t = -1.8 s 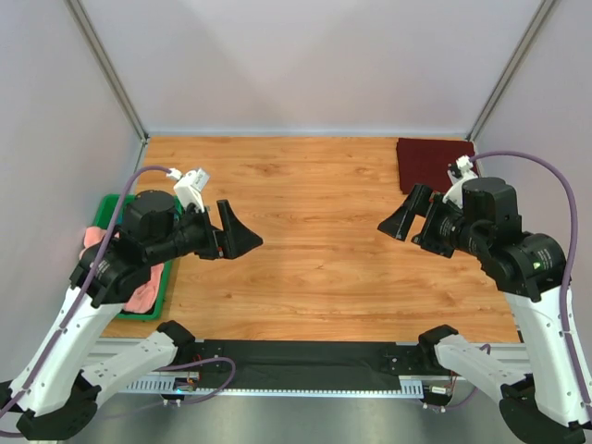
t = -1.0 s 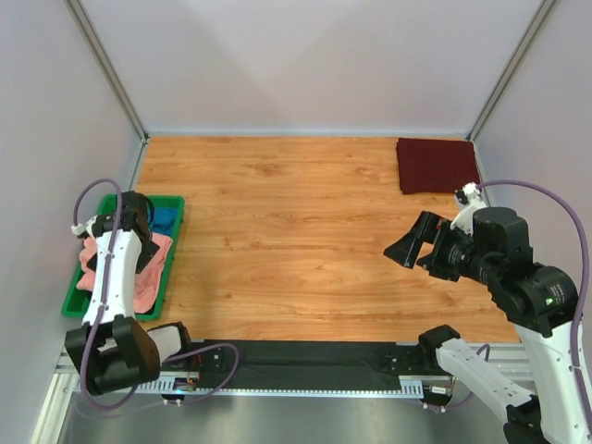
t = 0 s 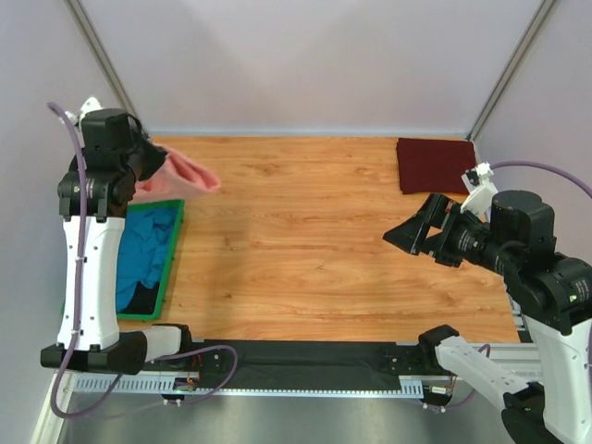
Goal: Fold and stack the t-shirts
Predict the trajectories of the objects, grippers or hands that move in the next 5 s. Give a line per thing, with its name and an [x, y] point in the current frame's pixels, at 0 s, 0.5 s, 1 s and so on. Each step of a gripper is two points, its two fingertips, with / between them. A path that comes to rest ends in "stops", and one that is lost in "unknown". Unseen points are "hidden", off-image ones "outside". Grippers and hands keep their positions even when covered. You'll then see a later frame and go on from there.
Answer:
pink t-shirt: [166, 178] [309, 242] [339, 255] [340, 241] [332, 257] [320, 281] [313, 286] [311, 287] [309, 284] [306, 281] [302, 277]
robot's left gripper: [163, 151]/[163, 151] [261, 265]/[277, 260] [284, 272]/[303, 267] [312, 269]/[312, 269] [305, 209]/[305, 209] [244, 305]/[258, 302] [273, 273]/[293, 270] [289, 267]/[300, 266] [279, 240]/[279, 240] [251, 250]/[251, 250] [256, 219]/[256, 219]
robot's right gripper: [385, 233]/[414, 242] [381, 236]/[412, 248] [359, 257]/[384, 263] [369, 257]/[370, 258] [379, 226]/[380, 227] [372, 263]/[388, 270] [344, 279]/[361, 282] [350, 281]/[350, 281] [410, 268]/[410, 268] [388, 260]/[396, 263] [337, 251]/[357, 254]

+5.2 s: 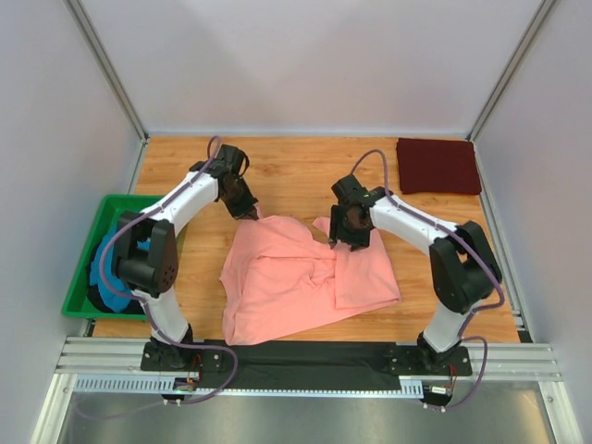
pink t-shirt: [301, 276] [304, 258] [314, 249] stops
robot's left gripper: [257, 218]/[257, 218] [262, 190]/[262, 190] [248, 193]/[259, 188] [259, 221]/[267, 215] [264, 222]/[270, 212] [264, 225]/[269, 216] [270, 225]/[270, 225] [263, 234]/[263, 234] [261, 239]/[261, 239] [264, 237]/[264, 237] [263, 236]/[270, 226]
robot's right gripper: [334, 247]/[351, 249] [388, 232]/[388, 232] [427, 244]/[437, 250] [395, 245]/[407, 250] [392, 250]/[405, 255] [393, 252]/[405, 256] [391, 251]/[403, 255] [350, 249]/[363, 250] [345, 249]/[358, 250] [346, 251]/[358, 252] [354, 249]/[354, 249]

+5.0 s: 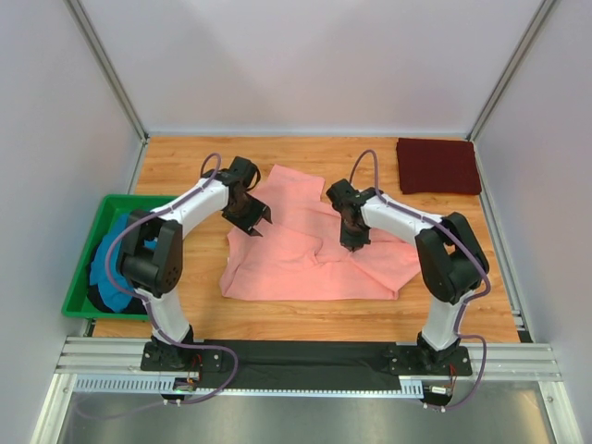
pink t-shirt: [314, 249] [314, 249] [314, 249] [314, 249] [315, 249] [315, 249] [316, 226] [329, 189] [335, 216] [320, 244] [310, 158]
robot's left gripper: [262, 235]/[270, 224] [266, 221]/[273, 209] [264, 229]/[269, 219] [264, 227]/[269, 218] [265, 229]/[270, 221] [268, 226]/[268, 226] [250, 185]/[250, 185] [164, 134]/[164, 134] [140, 140]/[140, 140] [188, 92]/[188, 92] [98, 94]/[98, 94]
robot's right gripper: [354, 249]/[354, 249] [355, 248]/[355, 248] [355, 248]/[355, 248] [355, 248]/[355, 248] [354, 247]/[354, 247] [354, 245]/[354, 245] [395, 199]/[395, 199] [497, 161]/[497, 161] [535, 187]/[535, 187] [464, 116]/[464, 116] [543, 133]/[543, 133]

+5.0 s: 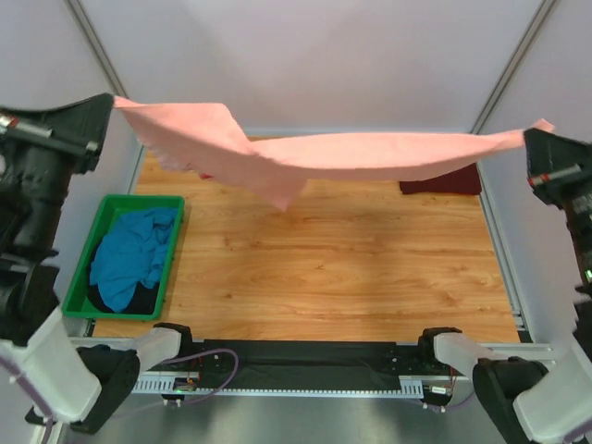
pink t-shirt: [310, 154] [301, 264] [301, 266] [313, 248] [319, 238] [320, 243] [321, 252] [322, 256] stops
robot's left gripper: [108, 89]/[108, 89] outside [175, 82]/[175, 82] [230, 138]/[230, 138] [237, 136]/[237, 136] [233, 149]/[233, 149] [236, 181]/[236, 181] [237, 201]/[237, 201] [229, 222]/[229, 222] [230, 233]/[230, 233] [229, 240]/[229, 240]
robot's right gripper: [534, 127]/[534, 127] outside [473, 141]/[473, 141] [418, 179]/[418, 179] [422, 149]/[422, 149] [429, 166]/[429, 166] [429, 183]/[429, 183] [433, 201]/[433, 201] [431, 216]/[431, 216] stops

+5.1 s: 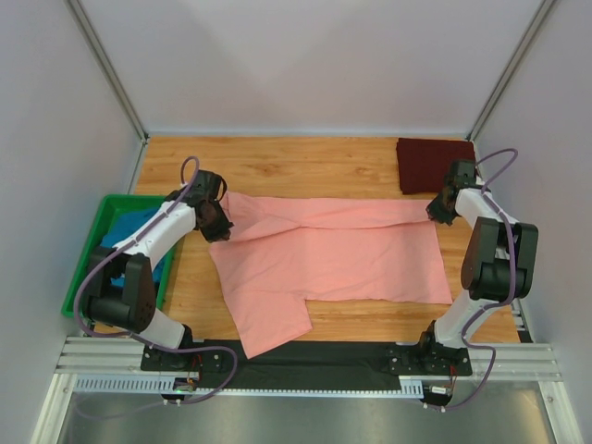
robot's left gripper: [227, 238]/[227, 238] [225, 239]/[225, 239] [231, 245]/[239, 241] [239, 239]/[247, 235] [263, 216]/[273, 213] [267, 225]/[277, 223] [280, 233]/[287, 232] [274, 240]/[283, 239] [233, 253]/[241, 249] [231, 262]/[239, 258] [237, 260]/[237, 260]
robot's right gripper: [433, 218]/[433, 218] [432, 226]/[432, 226] [435, 219]/[440, 224] [432, 235]/[435, 238] [420, 207]/[426, 211] [420, 190]/[428, 196] [424, 192]/[432, 198] [417, 191]/[426, 197] [404, 211]/[413, 216] [352, 223]/[360, 227] [294, 254]/[304, 257]

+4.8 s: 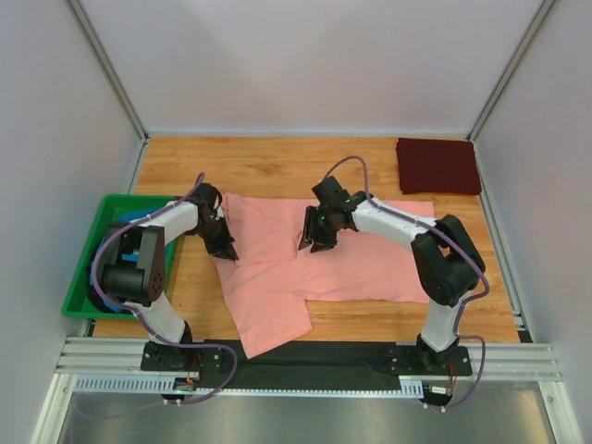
pink t-shirt: [322, 260] [322, 260] [320, 262] [320, 263] [319, 264] [319, 265] [319, 263] [316, 250] stops
robot's left gripper: [236, 259]/[237, 259] [237, 261]/[237, 261] [235, 263]/[235, 263] [237, 263]/[237, 263] [240, 277]/[240, 277] [233, 228]/[240, 223] [227, 218]/[233, 215] [229, 197]/[235, 194] [225, 188]/[238, 180] [230, 257]/[244, 252] [229, 314]/[246, 305]
robot's right gripper: [301, 247]/[311, 249] [291, 256]/[298, 257] [294, 254]/[294, 254] [294, 249]/[294, 249] [297, 252]/[297, 252] [319, 237]/[323, 238] [388, 212]/[391, 214] [417, 214]/[420, 216] [421, 206]/[429, 213] [419, 261]/[430, 273] [421, 281]/[429, 294]

